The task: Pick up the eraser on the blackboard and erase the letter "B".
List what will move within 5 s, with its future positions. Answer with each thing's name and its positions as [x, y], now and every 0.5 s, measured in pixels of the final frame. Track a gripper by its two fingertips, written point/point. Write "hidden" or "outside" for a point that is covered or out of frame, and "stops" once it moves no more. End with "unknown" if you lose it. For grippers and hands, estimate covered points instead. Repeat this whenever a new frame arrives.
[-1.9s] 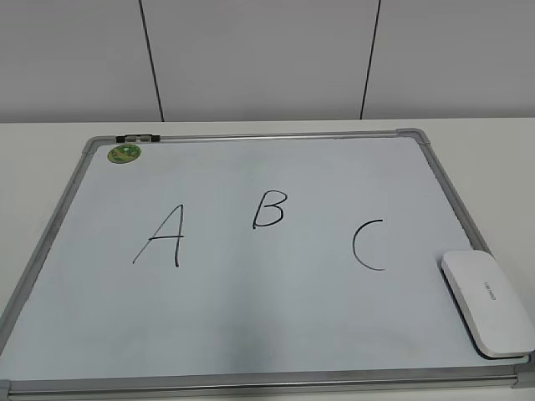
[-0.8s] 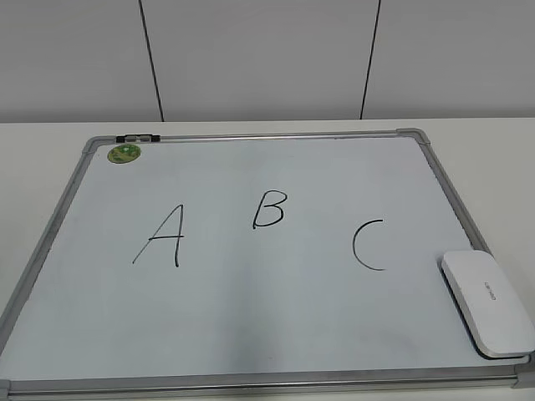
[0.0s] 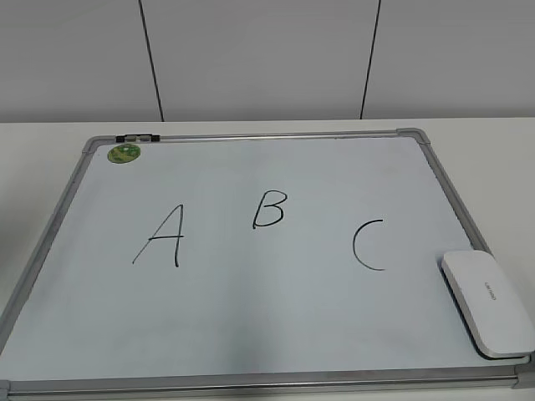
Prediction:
robot's left gripper: outside [19, 184]/[41, 182] [54, 191]/[73, 191] [76, 222]/[93, 221] [72, 217]/[89, 217] [74, 222]/[91, 222] [84, 223]/[86, 223] stops
robot's right gripper: outside outside outside outside outside outside outside outside outside [525, 304]/outside [476, 299]/[528, 295]

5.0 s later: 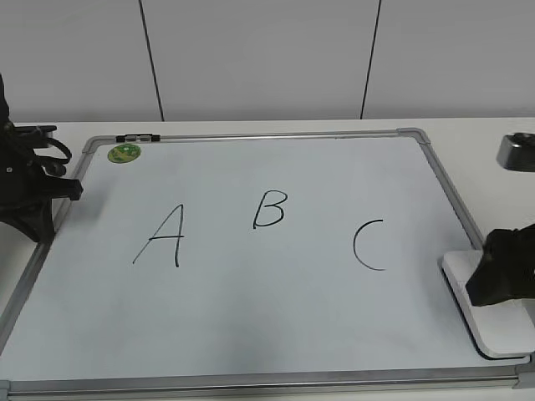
white board eraser: [488, 302] [488, 302] [488, 302] [488, 302] [488, 302] [488, 302] [488, 302] [488, 302] [467, 283] [437, 257] [398, 228]
robot's right gripper: [476, 299]/[528, 295] [474, 298]/[528, 295] [464, 293]/[518, 289] [468, 299]/[529, 296] [458, 309]/[515, 307] [461, 307]/[511, 304] [462, 307]/[511, 304] [464, 307]/[510, 304] [462, 303]/[508, 300] [440, 260]/[485, 257] [378, 233]/[417, 225]

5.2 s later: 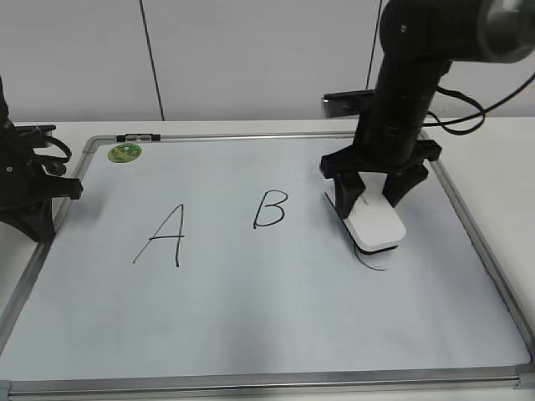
white board eraser: [364, 211] [338, 215] [320, 206] [313, 198] [305, 198] [291, 199] [268, 202] [253, 207] [249, 207] [272, 199] [280, 198]
robot's right gripper: [342, 213]/[378, 205] [318, 218]/[353, 210] [303, 205]/[337, 199] [293, 196]/[326, 190] [285, 197]/[317, 192] [274, 200]/[306, 198] [247, 208]/[280, 206] [222, 216]/[256, 214] [230, 213]/[264, 212] [262, 199]/[295, 199] [266, 198]/[299, 198]

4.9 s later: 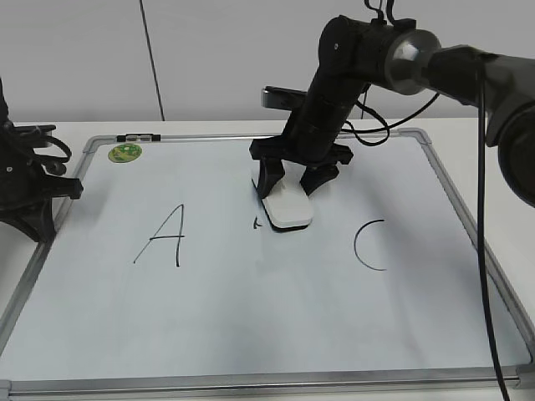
white board eraser: [282, 197] [275, 200] [237, 215] [228, 218] [239, 213] [291, 172] [362, 142] [418, 166] [445, 179] stops
robot's right gripper: [268, 197]/[301, 197] [258, 202]/[291, 200] [216, 218]/[251, 217] [205, 220]/[240, 221] [218, 216]/[253, 214] [271, 172]/[306, 169] [349, 139]/[384, 139] [400, 167]/[438, 167] [426, 179]/[464, 178] stops

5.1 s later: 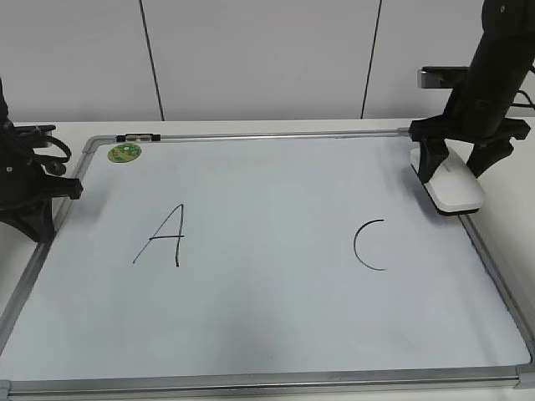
white board eraser: [446, 180] [444, 185] [439, 200] stops
robot's left gripper: [88, 223]/[91, 223] [88, 223]/[91, 223] [88, 223]/[91, 223] [88, 223]/[91, 223] [76, 222]/[102, 220] [58, 174]/[89, 173] [8, 111]/[46, 110] outside outside outside outside
robot's right gripper: [428, 179]/[465, 178] [424, 186]/[461, 185] [421, 200]/[457, 199] [414, 200]/[459, 199] [426, 178]/[472, 176] [440, 138]/[479, 136] [459, 95]/[505, 92] [503, 125]/outside outside outside outside

